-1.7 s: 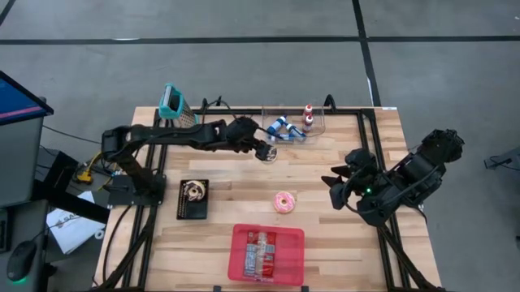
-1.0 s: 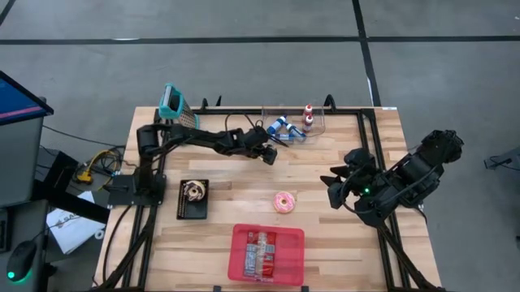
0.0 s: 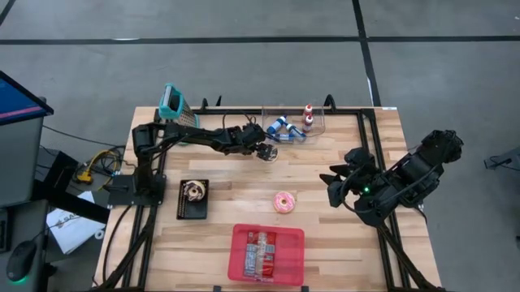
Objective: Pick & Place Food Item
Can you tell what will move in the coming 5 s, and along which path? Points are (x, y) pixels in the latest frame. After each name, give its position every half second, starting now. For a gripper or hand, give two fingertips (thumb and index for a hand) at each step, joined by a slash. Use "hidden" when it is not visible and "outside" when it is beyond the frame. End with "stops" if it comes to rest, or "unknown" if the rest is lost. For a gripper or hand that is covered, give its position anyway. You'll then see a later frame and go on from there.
chocolate-drizzled donut: (267, 153) (267, 153) (267, 153) (263, 153) (248, 158) (210, 187) (196, 196) stops
robot's left gripper: (254, 144)/(265, 149) (256, 146)/(266, 151) (260, 149)/(269, 153) (262, 151)/(266, 153) (241, 155)/(245, 158) (204, 181)/(209, 185) (190, 190)/(194, 195) (187, 189)/(194, 199) (186, 189)/(194, 199) (209, 186)/(213, 196) (222, 155)/(225, 167)
robot's right gripper: (321, 175)/(329, 168) (320, 174)/(329, 168) (320, 174)/(329, 168) (320, 175)/(329, 168) (320, 175)/(328, 169) (319, 177)/(327, 170) (318, 174)/(326, 168) (306, 181)/(315, 176) (304, 182)/(313, 176) (304, 184)/(312, 177) (296, 193)/(303, 185)

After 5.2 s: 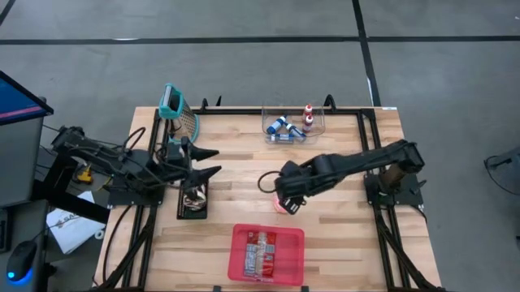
pink frosted donut: (284, 202) (284, 202) (284, 202) (284, 202) (281, 202) (269, 202) (254, 201) stops
robot's left gripper: (219, 152)/(221, 167) (216, 158)/(218, 173) (216, 155)/(219, 169) (216, 155)/(219, 169) (215, 154)/(218, 167) (211, 161)/(215, 175) (212, 175)/(215, 187) (233, 178)/(236, 190) (246, 184)/(247, 197) (252, 184)/(252, 196) (252, 189)/(252, 201)
robot's right gripper: (293, 192)/(300, 184) (294, 202)/(302, 197) (291, 204)/(299, 202) (298, 208)/(306, 206) (298, 202)/(301, 202) (284, 203)/(286, 203) (264, 192)/(266, 191) (268, 184)/(270, 183) (288, 197)/(298, 192) (306, 206)/(318, 202) (311, 213)/(322, 210)

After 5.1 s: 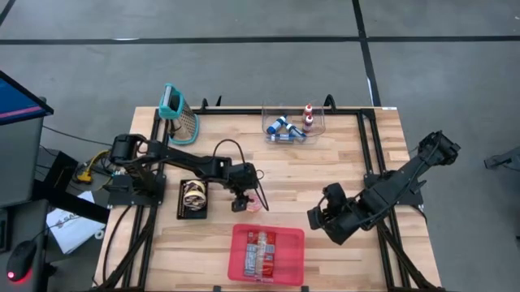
pink frosted donut: (253, 202) (253, 201) (252, 193) (251, 185) (253, 185) (253, 185) (253, 185) (256, 182) (226, 190) (203, 200) (195, 203)
robot's left gripper: (252, 189)/(251, 201) (253, 190)/(254, 201) (256, 186)/(257, 193) (244, 174)/(246, 182) (249, 170)/(250, 180) (252, 173)/(253, 184) (252, 175)/(253, 183) (254, 175)/(255, 180) (225, 178)/(227, 183) (194, 194)/(198, 199) (186, 200)/(190, 204)

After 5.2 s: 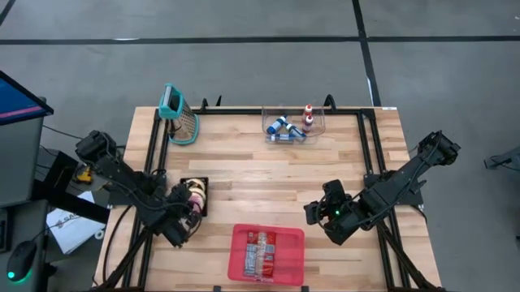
robot's left gripper: (185, 199)/(190, 202) (188, 201)/(193, 205) (186, 196)/(190, 200) (186, 199)/(191, 203) (184, 204)/(193, 212) (191, 194)/(197, 199) (214, 201)/(216, 212) (234, 162)/(236, 172) (230, 124)/(230, 133) (219, 166)/(219, 172) (207, 173)/(207, 179)
robot's right gripper: (305, 207)/(316, 204) (305, 207)/(316, 205) (304, 207)/(315, 205) (305, 207)/(316, 204) (304, 208)/(315, 205) (304, 207)/(315, 205) (305, 206)/(315, 204) (302, 206)/(313, 203) (302, 167)/(309, 161) (303, 165)/(310, 160) (291, 178)/(300, 173)

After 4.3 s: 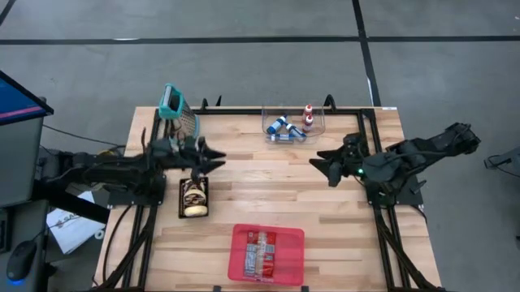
robot's left gripper: (226, 153)/(225, 160) (212, 172)/(212, 178) (207, 172)/(206, 178) (210, 175)/(210, 181) stops
robot's right gripper: (310, 160)/(317, 154) (292, 175)/(300, 170) (294, 180)/(302, 174) (249, 188)/(254, 178) (282, 189)/(281, 177) (311, 190)/(309, 177) (319, 190)/(317, 176) (325, 188)/(323, 175) stops

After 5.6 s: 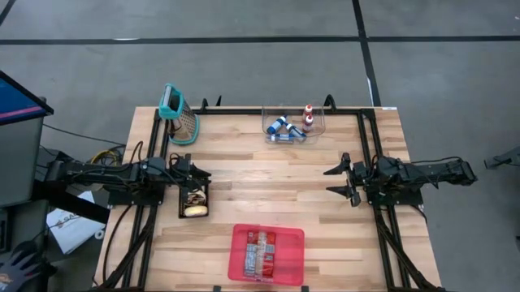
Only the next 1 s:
gloved human hand: (5, 264)/(22, 250) (5, 266)/(25, 254) (4, 268)/(29, 259)

